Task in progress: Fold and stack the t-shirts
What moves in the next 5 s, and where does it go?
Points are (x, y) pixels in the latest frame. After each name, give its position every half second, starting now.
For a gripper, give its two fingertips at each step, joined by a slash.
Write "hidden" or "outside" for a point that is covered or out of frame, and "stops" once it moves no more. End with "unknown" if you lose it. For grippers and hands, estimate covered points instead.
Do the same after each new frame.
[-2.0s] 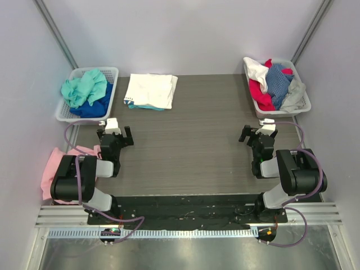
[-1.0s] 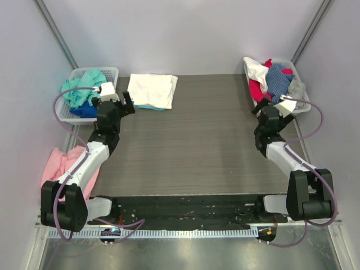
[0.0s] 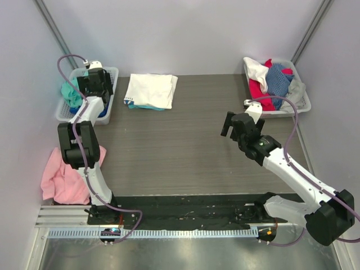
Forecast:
teal t-shirt: (84, 88) (84, 88) (82, 88) (82, 89) (138, 96) (184, 131) (191, 145) stops
robot's left gripper: (86, 93)/(105, 89) (79, 92)/(97, 88) (85, 88)/(85, 88) (93, 98)/(93, 98) (143, 77)/(143, 77) (176, 108)/(177, 108) (156, 129)/(176, 129) (150, 143)/(170, 143) (143, 150)/(162, 148) (145, 148)/(164, 146) (149, 146)/(166, 145)
robot's right gripper: (227, 127)/(247, 132) (221, 131)/(241, 134) (217, 131)/(237, 133) (216, 130)/(235, 133) (216, 127)/(236, 131) (223, 119)/(243, 125) (221, 123)/(241, 128) (214, 134)/(233, 137) (226, 136)/(243, 143) (222, 140)/(235, 144) (225, 144)/(226, 145)

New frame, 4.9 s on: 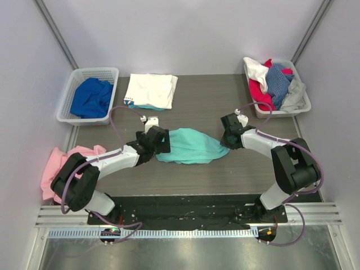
teal t-shirt: (190, 146) (190, 145) (187, 120) (191, 108) (193, 102) (192, 111) (200, 124) (183, 138) (214, 125) (225, 125) (252, 141)
robot's left gripper: (148, 146)/(166, 145) (161, 141)/(162, 141) (160, 99)/(160, 99) (153, 79)/(155, 79) (151, 87)/(152, 87) (136, 89)/(136, 89) (150, 116)/(151, 116) (149, 119)/(150, 119) (169, 119)/(170, 119) (181, 126)/(181, 126) (225, 181)/(225, 181)
robot's right gripper: (224, 144)/(227, 145) (226, 145)/(226, 145) (238, 107)/(238, 107) (258, 77)/(259, 77) (268, 75)/(268, 75) (287, 70)/(287, 70) (282, 85)/(282, 86) (266, 102)/(266, 102) (284, 91)/(285, 91) (312, 87)/(313, 87) (318, 77)/(319, 77)

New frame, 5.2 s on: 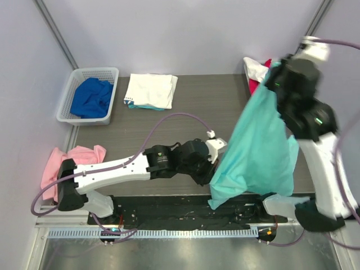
teal t-shirt: (260, 146) (221, 157) (217, 151) (215, 150) (215, 150) (215, 150) (195, 154) (190, 158) (187, 158) (185, 158) (184, 159)
robot's left gripper: (215, 181)/(215, 181) (171, 165)/(187, 169) (162, 157)/(181, 162) (150, 135)/(171, 138) (169, 140)/(187, 146) (187, 141)/(189, 142) (165, 149)/(165, 149) (157, 155)/(157, 155) (151, 160)/(151, 160) stops
robot's right gripper: (274, 69)/(274, 70) (199, 97)/(200, 97) (178, 90)/(192, 90) (213, 89)/(231, 92) (228, 121)/(246, 124) (229, 132)/(246, 136) (227, 137)/(242, 140) (225, 131)/(239, 135) (222, 120)/(236, 125) (215, 118)/(228, 123) (208, 113)/(220, 116)

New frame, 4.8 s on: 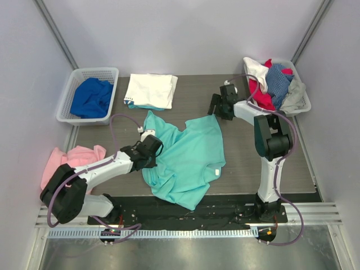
teal t-shirt: (184, 159) (183, 159) (182, 159) (181, 159) (181, 159) (181, 159) (181, 159) (181, 159) (181, 140) (181, 115) (181, 89)
robot's left gripper: (150, 162)/(151, 162) (150, 162)/(150, 162) (141, 132)/(162, 132) (134, 121)/(153, 121) (139, 106)/(156, 105) (145, 112)/(157, 112) (143, 111)/(154, 110) (146, 112)/(151, 111) (149, 113)/(149, 113) (141, 96)/(141, 96) (97, 58)/(97, 58)
robot's right gripper: (209, 114)/(222, 118) (211, 117)/(212, 117) (213, 120)/(213, 120) (214, 123)/(214, 123) (214, 123)/(214, 123) (214, 123)/(214, 123) (214, 123)/(214, 123) (214, 123)/(214, 123) (214, 123)/(214, 123) (222, 112)/(223, 112) (256, 58)/(256, 58)

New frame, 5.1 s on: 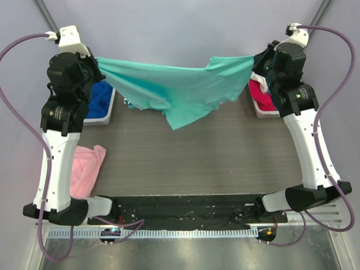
teal t-shirt: (181, 86) (183, 104) (186, 125) (183, 119) (180, 117) (190, 137) (189, 105) (193, 109) (190, 143) (186, 151) (187, 147)
robot's left gripper: (95, 60)/(95, 60) (69, 82)/(69, 82) (110, 84)/(110, 84) (100, 72)/(100, 72) (99, 123)/(99, 123) (110, 93)/(111, 93) (126, 76)/(127, 76) (108, 109)/(108, 109) (100, 103)/(101, 103) (130, 103)/(130, 103) (133, 104)/(133, 104)
robot's right gripper: (258, 57)/(258, 57) (291, 50)/(291, 50) (258, 47)/(259, 47) (270, 45)/(270, 45) (270, 83)/(271, 83) (272, 59)/(272, 60) (243, 59)/(243, 59) (274, 77)/(274, 77) (306, 82)/(306, 82) (235, 92)/(236, 92) (229, 94)/(229, 94)

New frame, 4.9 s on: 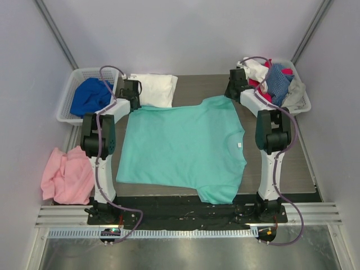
teal t-shirt: (187, 147) (187, 144) (187, 143) (187, 143) (187, 143) (187, 143) (187, 143) (187, 140) (188, 137) stops
robot's left gripper: (133, 106)/(133, 106) (133, 98)/(133, 98) (132, 99)/(133, 99) (112, 91)/(131, 86) (125, 127)/(144, 123) (129, 123)/(148, 120) (139, 119)/(157, 118) (144, 120)/(157, 118) (143, 115)/(156, 113) (129, 126)/(145, 121) (124, 159)/(139, 152)
robot's right gripper: (229, 94)/(229, 94) (229, 83)/(229, 83) (230, 79)/(233, 80) (232, 81)/(248, 87) (217, 124)/(234, 127) (215, 121)/(232, 124) (208, 114)/(224, 116) (210, 112)/(225, 114) (211, 107)/(227, 110) (226, 113)/(243, 118) (229, 162)/(245, 170)

